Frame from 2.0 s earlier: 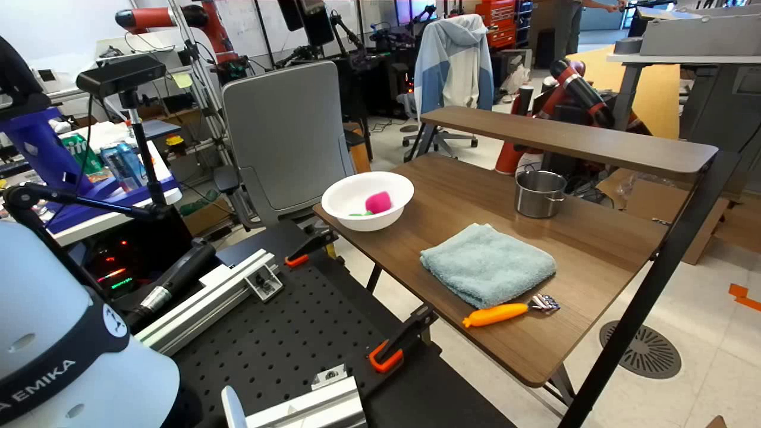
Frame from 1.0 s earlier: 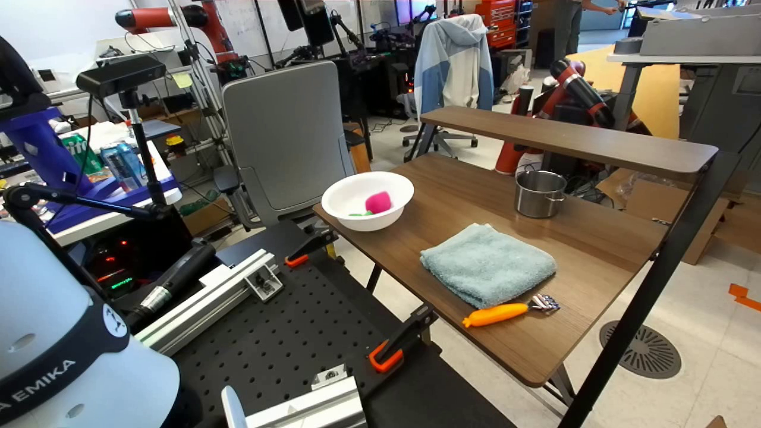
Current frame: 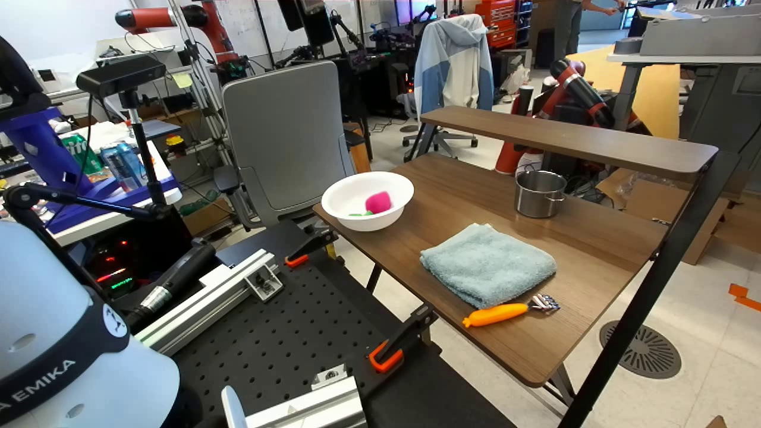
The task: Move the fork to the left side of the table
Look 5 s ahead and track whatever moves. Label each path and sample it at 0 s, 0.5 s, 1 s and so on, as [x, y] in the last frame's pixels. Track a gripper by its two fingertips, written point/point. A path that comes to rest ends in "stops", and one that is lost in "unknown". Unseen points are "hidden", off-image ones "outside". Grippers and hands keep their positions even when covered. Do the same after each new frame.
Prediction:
gripper: [324, 42]/[301, 29] [324, 45]/[301, 31] [365, 82]/[339, 61] [446, 155]/[415, 121] [501, 231]/[471, 188] [539, 299]/[509, 248] [556, 352]/[530, 297] [551, 361]/[529, 308] [538, 342]/[517, 296] [535, 350]/[516, 304] [533, 343]/[521, 314]

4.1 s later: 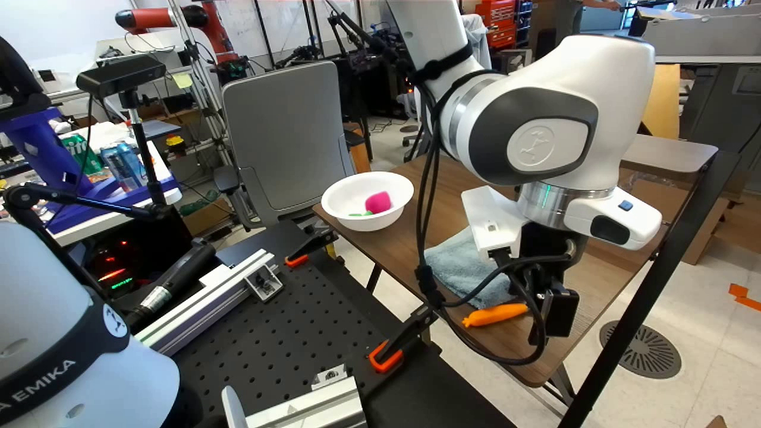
fork with orange handle: [511, 313] [513, 319] [516, 326] [518, 330] [522, 323] [513, 306] [516, 312] [531, 341] stops
gripper: [537, 342]/[516, 296] [536, 351]/[516, 305] [534, 344]/[522, 318] [535, 346]/[530, 334] [536, 337]/[536, 336] [554, 303]/[554, 303] [557, 307]/[553, 300] [562, 322]/[545, 288] [567, 325]/[543, 277] [545, 316]/[527, 266] [511, 346]/[506, 293]

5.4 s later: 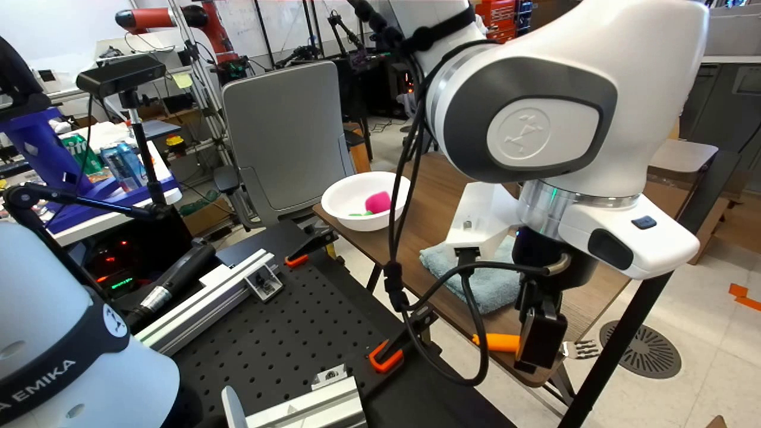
fork with orange handle: [534, 346] [534, 346] [534, 346] [532, 340] [537, 332] [547, 281] [528, 211] [490, 174] [454, 143] [448, 143] [449, 160]
gripper: [523, 367]/[521, 312] [536, 376]/[534, 323] [537, 371]/[535, 331] [540, 354]/[539, 342] [545, 348]/[544, 337] [572, 289]/[569, 278] [542, 216]/[540, 207] [506, 177]/[505, 170] [464, 139]/[462, 133] [456, 138]/[455, 133] [457, 162]/[456, 157]

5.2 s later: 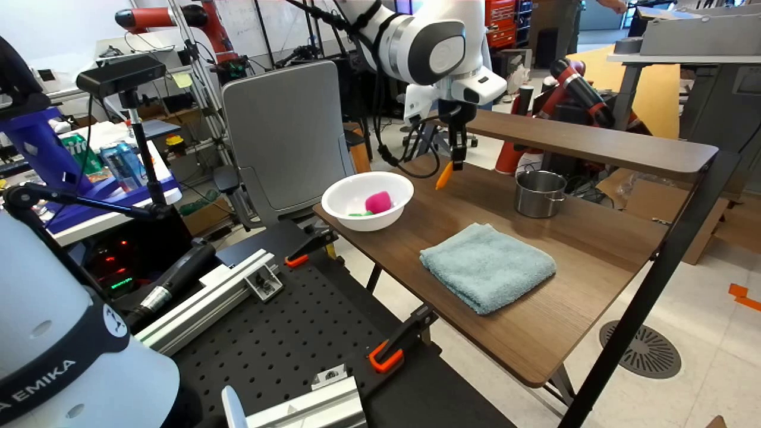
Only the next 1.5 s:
fork with orange handle: [449, 169] [457, 183] [464, 197] [463, 200]
gripper: [458, 169]/[457, 164] [465, 187]/[464, 182] [471, 205]/[471, 200] [475, 204]/[474, 189]

